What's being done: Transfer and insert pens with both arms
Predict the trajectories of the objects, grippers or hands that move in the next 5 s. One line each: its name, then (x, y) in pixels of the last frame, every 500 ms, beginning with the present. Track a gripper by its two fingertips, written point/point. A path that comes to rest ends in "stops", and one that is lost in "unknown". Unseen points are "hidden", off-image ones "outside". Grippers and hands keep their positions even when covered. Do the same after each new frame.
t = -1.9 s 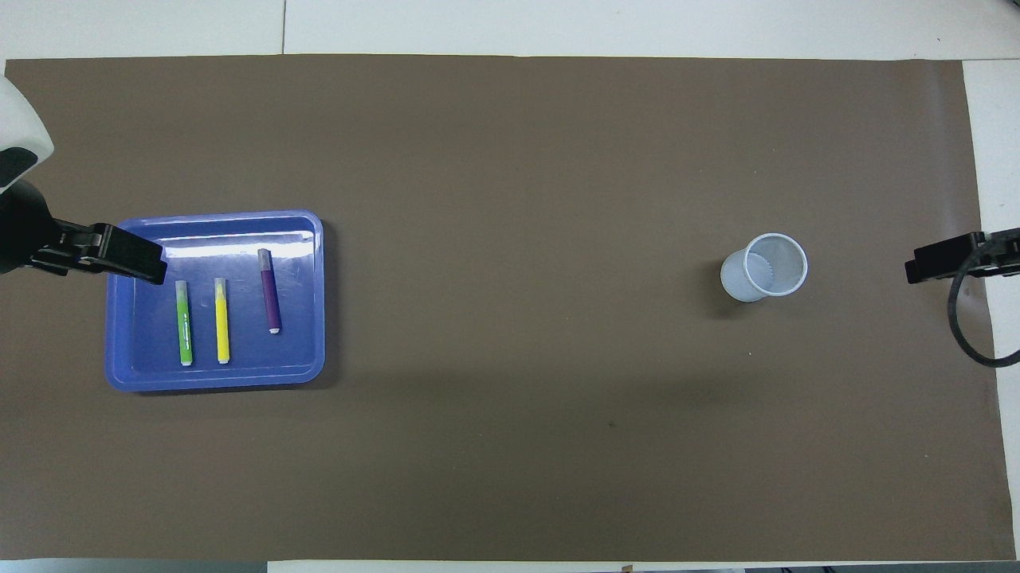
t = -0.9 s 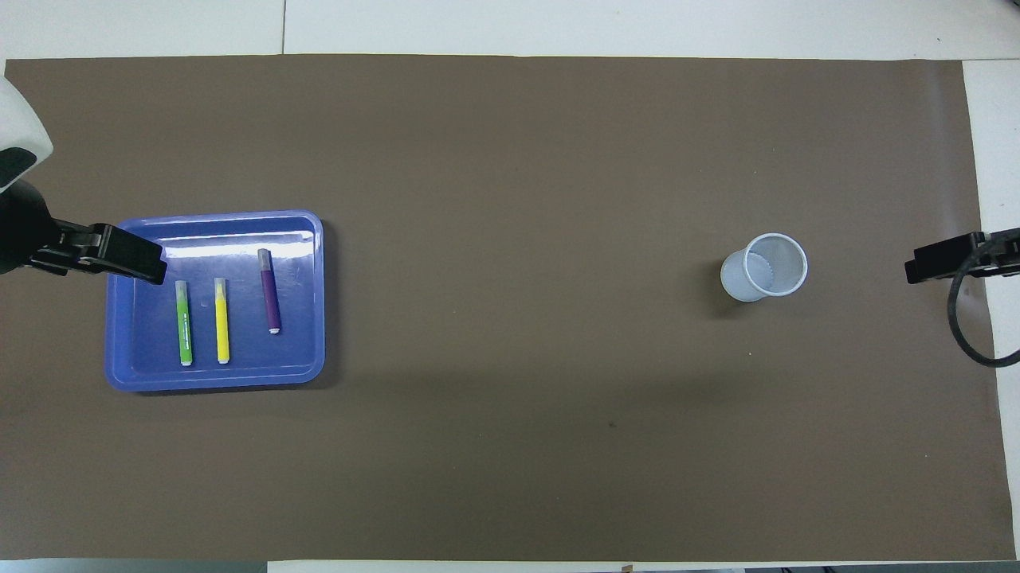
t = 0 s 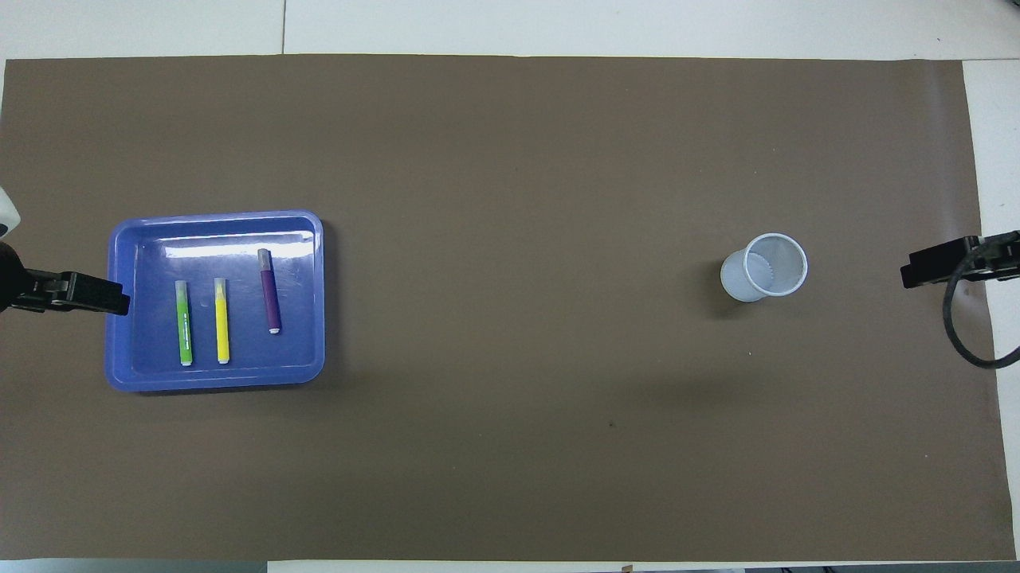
green pen: (183, 323) (183, 323) (183, 323) (183, 323) (183, 323) (183, 323) (179, 324) (177, 325) (163, 310) (159, 286) (290, 269)
robot's left gripper: (118, 305)/(40, 303) (141, 326)/(77, 322) (175, 318)/(117, 314) (183, 308)/(126, 305) (194, 308)/(144, 305) (195, 309)/(156, 308) (185, 309)/(169, 309) (182, 309)/(172, 309) (175, 301)/(165, 301) (161, 267)/(149, 270) (278, 245)/(270, 255)
robot's right gripper: (999, 270)/(911, 276) (997, 270)/(909, 277) (995, 271)/(908, 278) (974, 270)/(890, 277) (905, 281)/(836, 285) (881, 299)/(818, 300) (876, 300)/(814, 300) (874, 296)/(813, 295) (869, 294)/(810, 293) (866, 295)/(806, 294) (821, 294)/(773, 284)

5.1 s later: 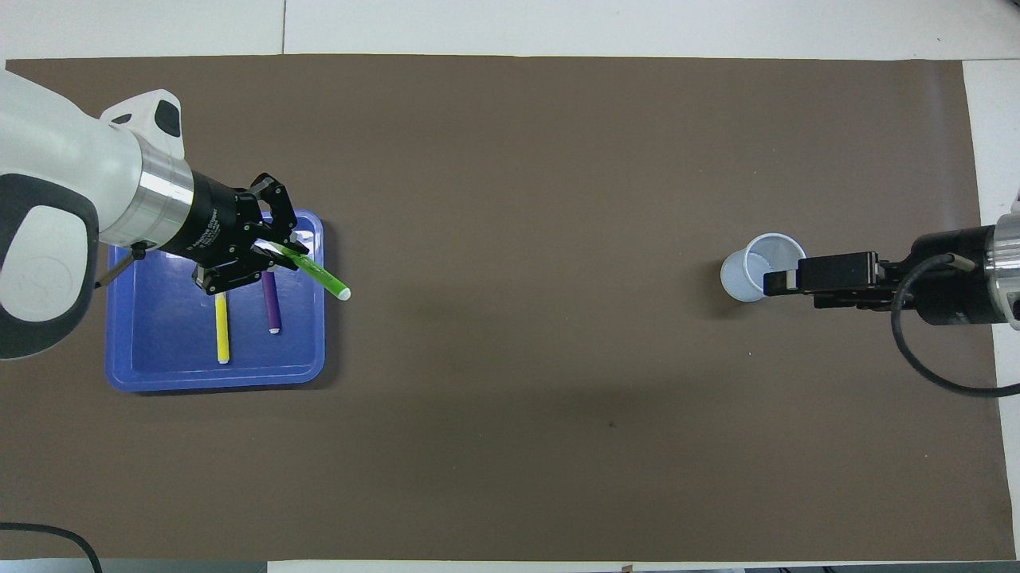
green pen: (308, 267) (430, 277) (502, 283) (519, 282) (521, 282) stops
robot's left gripper: (296, 247)/(288, 258) (412, 265)/(410, 279) (482, 280)/(484, 294) (502, 279)/(506, 293) (507, 275)/(511, 288) stops
robot's right gripper: (814, 297)/(767, 285) (760, 298)/(726, 270) (676, 286)/(640, 255) (596, 290)/(553, 262) (559, 288)/(512, 266) (550, 283)/(511, 264) (547, 263)/(516, 246) (545, 266)/(513, 250) (548, 266)/(518, 250) (542, 261)/(526, 252) (541, 259)/(531, 254)

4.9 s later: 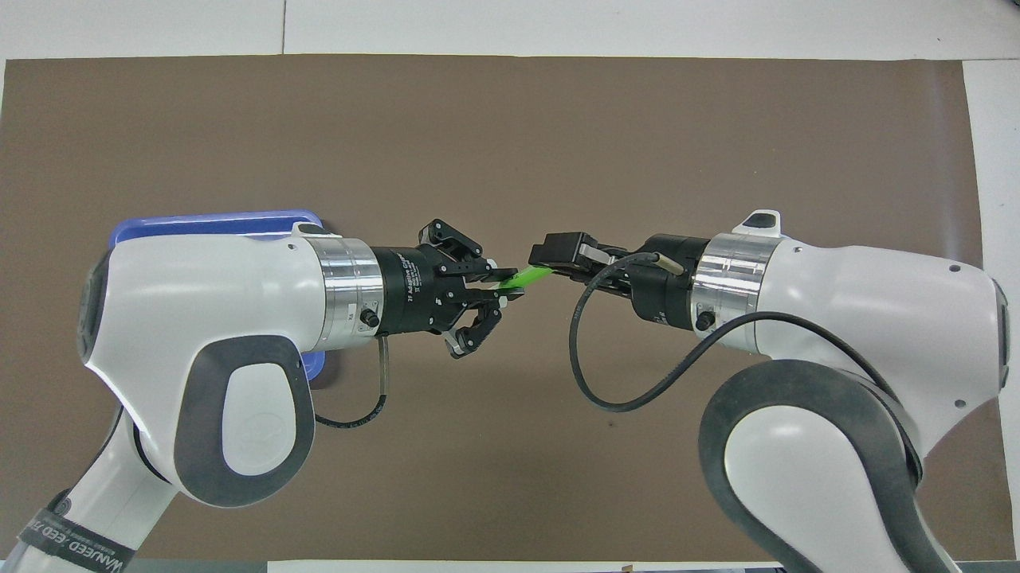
green pen: (526, 277) (532, 277) (659, 266) (771, 244) (767, 249) (761, 253) (762, 260) (763, 263) hidden hidden hidden
yellow pen: hidden hidden hidden (222, 322) (222, 322) (222, 322) (222, 322) (222, 322) (218, 322) (202, 311) (232, 284)
robot's left gripper: (511, 273)/(515, 287) (493, 243)/(514, 315) (437, 248)/(437, 327) (346, 266)/(315, 333) (240, 291)/(181, 323) (214, 310)/(153, 310) (231, 303)/(178, 299) (237, 303)/(198, 300) (224, 301)/(214, 300) (212, 293)/(202, 293) (231, 257)/(220, 262)
robot's right gripper: (541, 259)/(531, 254) (548, 255)/(539, 251) (670, 244)/(658, 247) (783, 220)/(770, 225) (778, 220)/(767, 224) (776, 234)/(763, 239) (811, 215)/(756, 236) (798, 233)/(743, 236) (710, 255)/(663, 218) (651, 268)/(608, 237) (650, 269)/(610, 241)

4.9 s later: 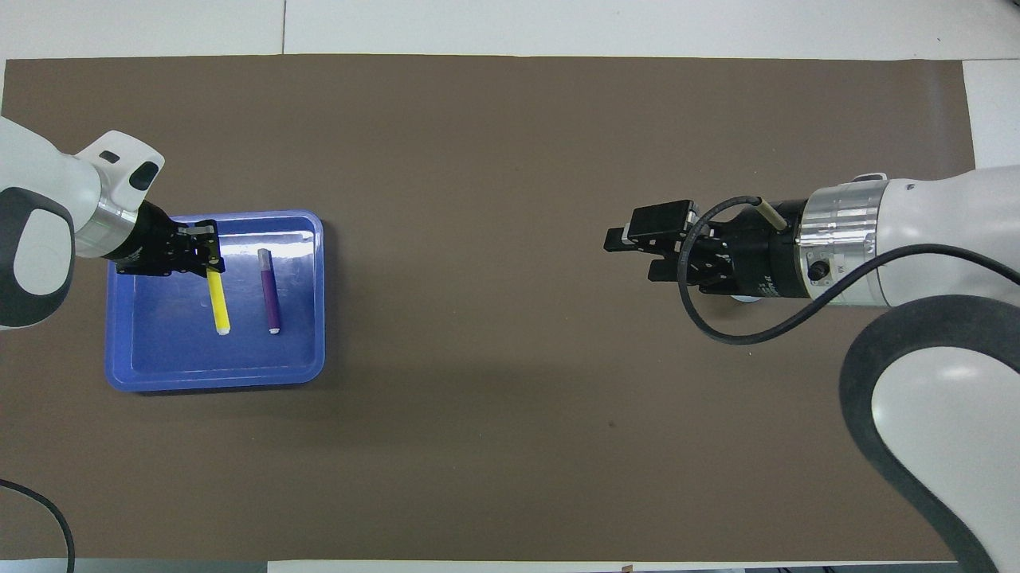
yellow pen: (215, 288) (334, 259) (438, 253) (488, 257) (492, 257) (495, 255) (497, 252) stops
robot's left gripper: (219, 262)/(209, 266) (321, 243)/(315, 255) (431, 235)/(431, 249) (475, 251)/(477, 265) (479, 252)/(482, 265) (481, 249)/(484, 263) (480, 248)/(483, 262) (480, 245)/(483, 259) (479, 242)/(482, 256) (480, 244)/(483, 257) (477, 232)/(483, 259)
robot's right gripper: (650, 269)/(610, 241) (633, 270)/(591, 244) (582, 275)/(538, 248) (544, 276)/(501, 251) (544, 271)/(509, 251) (546, 262)/(516, 245) (546, 252)/(519, 236) (547, 251)/(520, 235) (549, 243)/(523, 226) (538, 236)/(528, 229) (541, 234)/(531, 228)

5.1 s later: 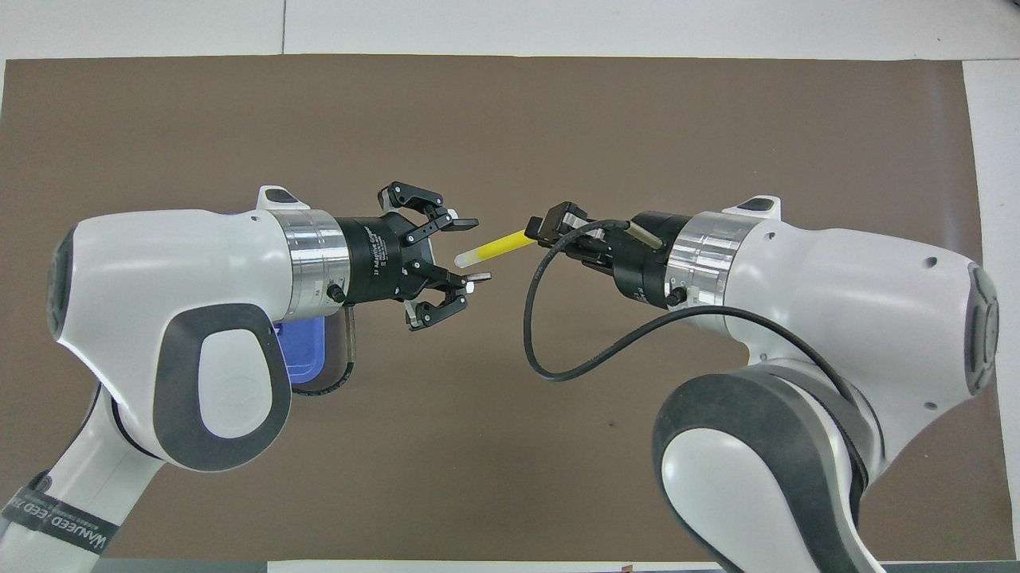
yellow pen: (500, 247) (633, 245) (759, 230) (765, 238) (770, 247) (756, 257) (759, 261) (760, 263) (760, 263) (760, 263) hidden
purple pen: (269, 291) (269, 291) (269, 291) (269, 291) (269, 291) (269, 291) (269, 291) (262, 290) (248, 288) (235, 287) (266, 275)
robot's left gripper: (471, 223)/(483, 269) (395, 219)/(393, 296) (291, 249)/(256, 309) (264, 295)/(205, 310) (283, 299)/(229, 301) (287, 295)/(239, 296) (285, 291)/(242, 292) (286, 287)/(245, 287) (274, 287)/(265, 287) (240, 279)/(229, 279) (256, 263)/(245, 271)
robot's right gripper: (542, 233)/(533, 227) (660, 227)/(649, 226) (787, 201)/(775, 206) (780, 212)/(769, 218) (784, 220)/(773, 226) (809, 211)/(758, 233) (835, 239)/(771, 249) (780, 273)/(723, 255) (769, 272)/(711, 255) (765, 269)/(707, 252) (737, 275)/(689, 250)

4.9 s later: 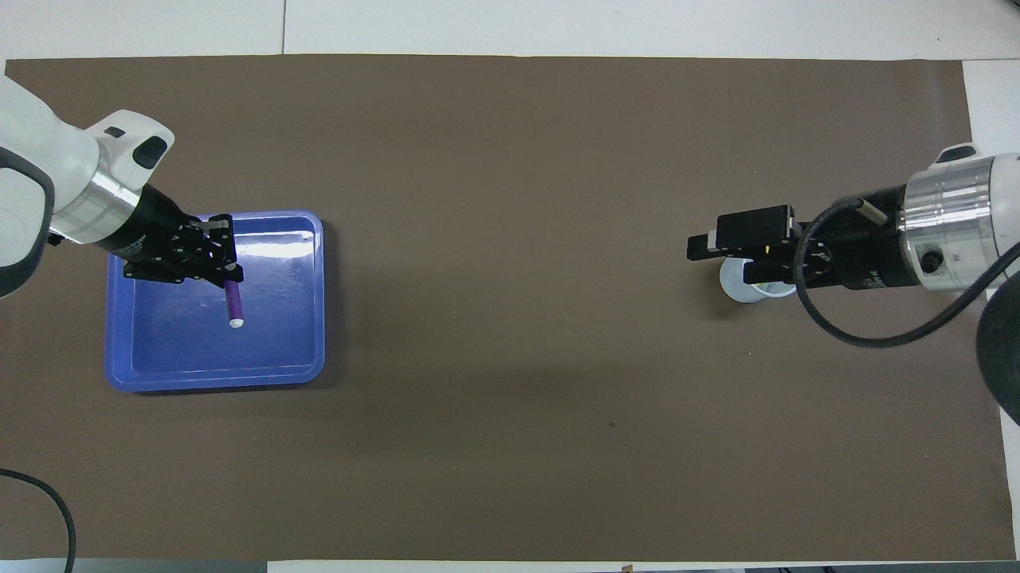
purple pen: (231, 282) (356, 257) (463, 246) (502, 250) (509, 243) (512, 246) (517, 249) (522, 250) (523, 248) (529, 250) (542, 261)
robot's left gripper: (236, 273)/(225, 278) (355, 249)/(349, 263) (455, 237)/(455, 251) (492, 244)/(495, 258) (497, 237)/(500, 251) (510, 239)/(514, 253) (516, 242)/(520, 256) (515, 243)/(519, 257) (515, 240)/(519, 254) (517, 241)/(521, 256) (505, 214)/(520, 279)
robot's right gripper: (743, 272)/(692, 250) (706, 273)/(660, 236) (674, 279)/(625, 241) (606, 271)/(555, 233) (586, 277)/(537, 244) (572, 263)/(524, 231) (566, 253)/(529, 228) (565, 247)/(534, 225) (563, 240)/(538, 222) (556, 232)/(547, 224) (579, 245)/(569, 240)

